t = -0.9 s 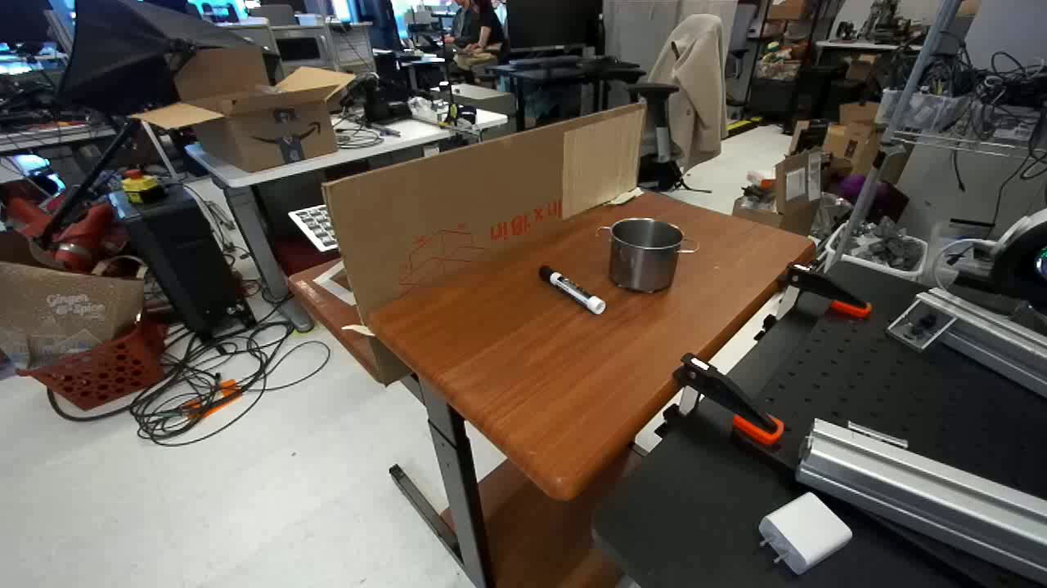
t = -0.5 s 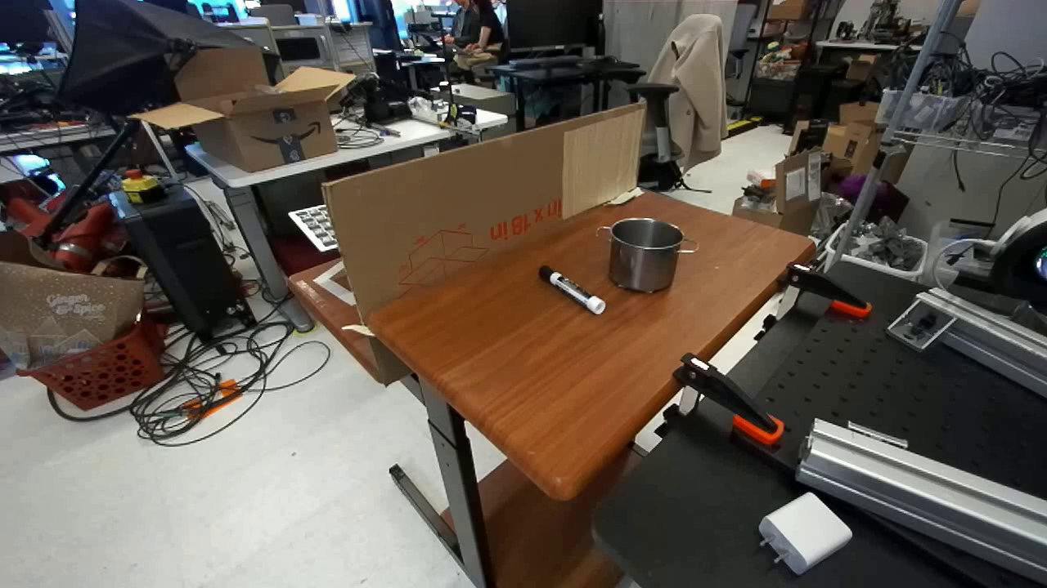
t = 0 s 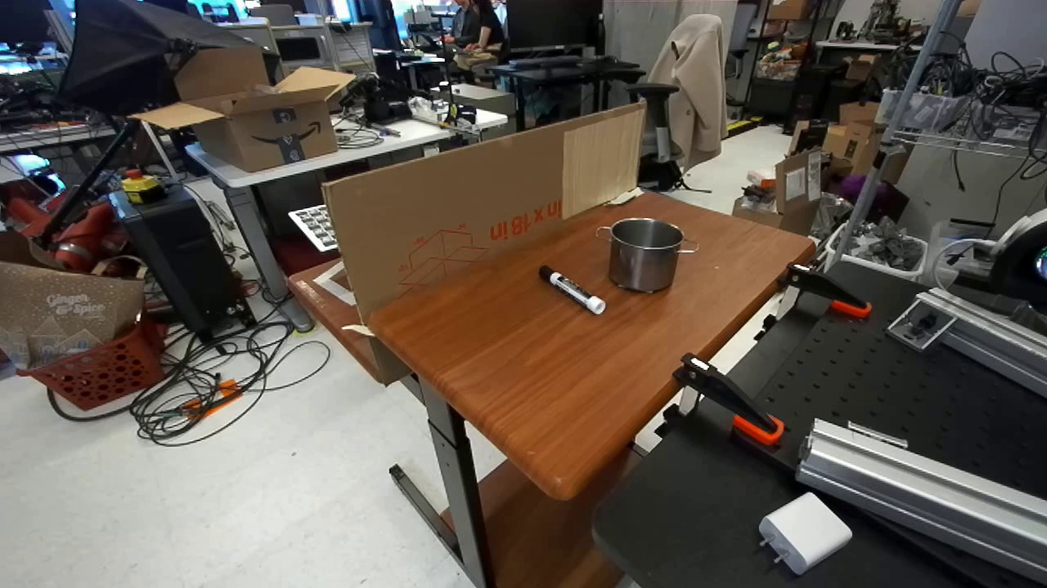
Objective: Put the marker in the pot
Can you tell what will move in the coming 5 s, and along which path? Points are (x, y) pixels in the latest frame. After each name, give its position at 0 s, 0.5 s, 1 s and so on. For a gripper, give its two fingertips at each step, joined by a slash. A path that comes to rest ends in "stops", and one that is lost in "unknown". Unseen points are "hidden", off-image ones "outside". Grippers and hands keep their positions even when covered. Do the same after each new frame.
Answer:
gripper: outside outside outside outside outside outside (688, 67)/(631, 62) (625, 124)/(568, 123) (593, 176)/(538, 181) (593, 220)/(539, 232) (587, 254)/(534, 272)

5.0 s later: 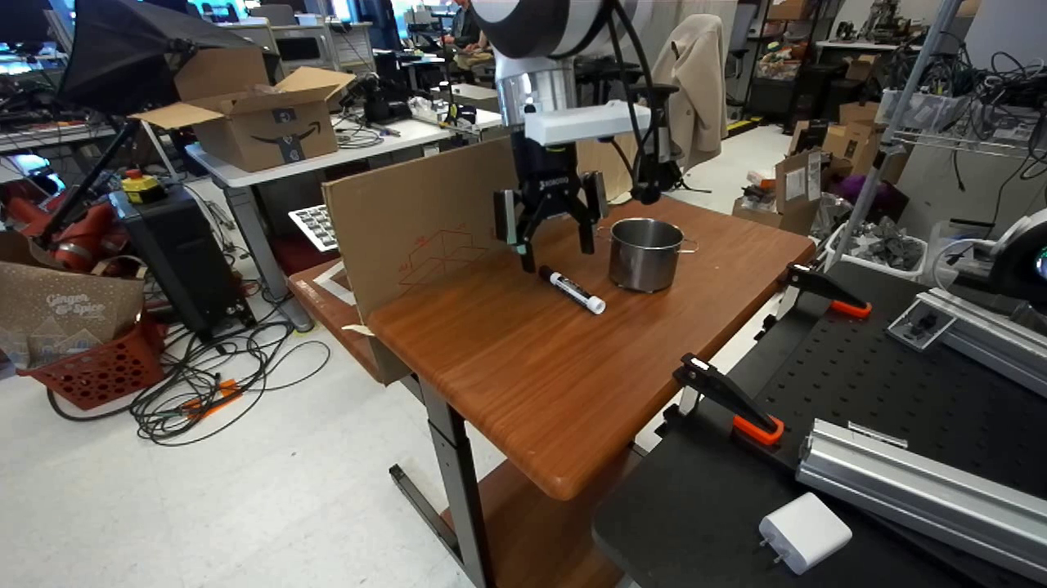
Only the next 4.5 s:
black and white marker: (571, 289) (571, 289) (574, 289) (571, 281) (564, 243) (587, 216) (618, 207) (640, 211) (640, 226) (636, 235)
gripper: (587, 254)/(534, 272) (585, 272)/(543, 292) (570, 279)/(558, 285) (568, 274)/(558, 280) (553, 230)/(542, 234) (578, 200)/(567, 203) (617, 184)/(605, 186) (634, 192)/(623, 195) (642, 212)/(631, 216) (654, 206)/(617, 219)

